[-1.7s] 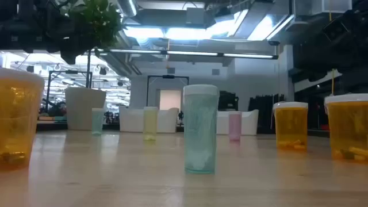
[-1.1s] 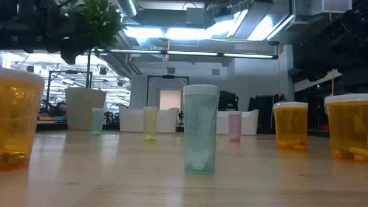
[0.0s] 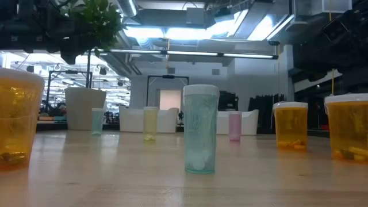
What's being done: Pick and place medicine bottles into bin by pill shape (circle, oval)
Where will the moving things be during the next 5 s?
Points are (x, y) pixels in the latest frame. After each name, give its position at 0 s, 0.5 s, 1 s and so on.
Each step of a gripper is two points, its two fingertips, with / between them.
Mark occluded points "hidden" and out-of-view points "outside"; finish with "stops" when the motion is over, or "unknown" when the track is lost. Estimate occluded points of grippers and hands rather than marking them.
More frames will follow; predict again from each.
robot's left gripper: (102, 42)/(95, 30) (102, 42)/(95, 30) (102, 42)/(95, 30) (102, 40)/(96, 28) (100, 26)/(94, 7) (100, 27)/(95, 8) (100, 29)/(95, 10) (100, 29)/(95, 10) (107, 46)/(107, 31) (115, 67)/(122, 57) (95, 97)/(108, 95)
robot's right gripper: (309, 59)/(297, 66) (301, 46)/(293, 59) (288, 44)/(285, 57) (287, 32)/(285, 46) (291, 13)/(286, 28) (252, 19)/(253, 32) (237, 58)/(243, 67) (233, 65)/(240, 73) stops

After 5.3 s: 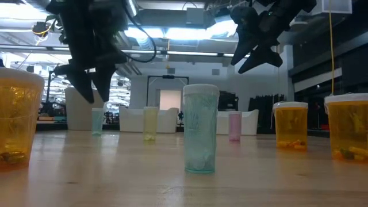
small teal pill bottle: (97, 121) (98, 121) (99, 121) (123, 95) (156, 94) (162, 108) hidden hidden hidden hidden hidden
robot's left gripper: (94, 103)/(107, 103) (93, 113)/(106, 114) (95, 114)/(104, 114) (124, 94)/(130, 92) (157, 90)/(162, 89) (160, 109)/(164, 109) (161, 114)/(165, 114) (160, 114)/(165, 114) (161, 114)/(165, 114) (154, 114)/(159, 114) (150, 114)/(154, 114)

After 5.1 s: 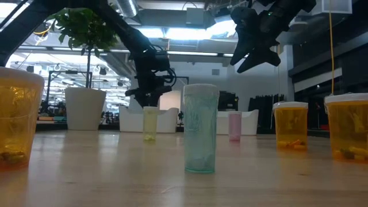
orange pill bottle: hidden hidden hidden hidden hidden hidden hidden hidden hidden (64, 120) (118, 121)
robot's left gripper: (150, 114)/(154, 114) (148, 114)/(154, 114) (151, 108)/(158, 108) (165, 86)/(172, 82) (128, 51)/(131, 42) (30, 7)/outside outside outside outside (50, 128)/(60, 129) (110, 125)/(119, 125)
robot's right gripper: (232, 65)/(239, 72) (232, 65)/(239, 72) (232, 65)/(239, 72) (233, 66)/(240, 73) (241, 70)/(247, 77) (244, 67)/(250, 75) (247, 63)/(253, 72) (252, 58)/(256, 69) stops

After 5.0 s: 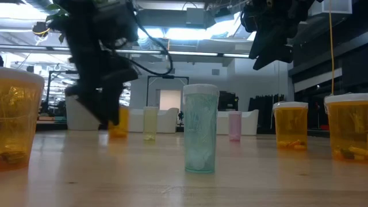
orange pill bottle: (118, 121) (159, 122) (162, 123) (162, 123) (162, 123) (162, 123) hidden hidden hidden (162, 123) (162, 123)
orange pill bottle: (13, 118) (13, 118) (13, 118) (13, 118) (13, 118) (67, 120) (149, 123) hidden hidden hidden hidden
robot's left gripper: (110, 125)/(119, 125) (149, 117)/(157, 114) (143, 94)/(150, 90) (28, 40)/(26, 22) outside (19, 157)/(12, 152) (135, 135)/(142, 128) (175, 123)/(184, 118) (152, 99)/(159, 84) (100, 73)/(105, 61) (93, 75)/(99, 64)
robot's right gripper: (252, 58)/(256, 69) (252, 58)/(256, 69) (252, 58)/(256, 69) (252, 58)/(256, 69) (252, 58)/(256, 69) (252, 58)/(256, 69) (252, 58)/(256, 69) (252, 58)/(256, 69) (271, 61)/(273, 71) (328, 40)/(330, 55) outside

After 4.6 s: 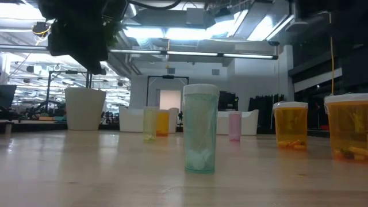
robot's left gripper: (98, 73)/(103, 61) (88, 80)/(93, 71) (51, 81)/(49, 77) (56, 80)/(51, 76) (61, 80)/(57, 77) (61, 80)/(57, 77) stops
robot's right gripper: (351, 38)/(351, 55) outside outside outside outside (346, 23)/outside (332, 28)/outside (328, 54)/outside (328, 83)/outside (334, 111)/outside (354, 115)/outside

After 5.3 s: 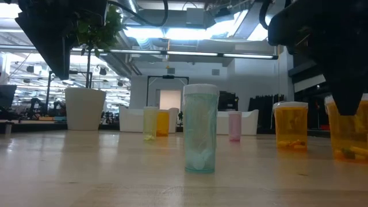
orange pill bottle: (352, 128) (348, 128) (345, 127) (351, 127) (350, 128) (347, 115) (331, 54) (272, 39) (230, 66) (238, 103) (240, 112)
robot's left gripper: (66, 80)/(61, 77) (66, 80)/(62, 77) (66, 80)/(62, 77) (66, 80)/(62, 77) (66, 80)/(62, 77) (66, 80)/(62, 77) (66, 80)/(62, 77) (66, 80)/(62, 76) (73, 81)/(72, 77) (89, 86)/(94, 84) (95, 88)/(101, 86)
robot's right gripper: (356, 115)/outside (346, 114)/outside (328, 113)/(365, 115) (349, 114)/outside (338, 113)/outside (334, 113)/outside (365, 75)/outside (246, 13)/(263, 21) (227, 63)/(236, 64) (235, 101)/(243, 101) (235, 110)/(242, 111)

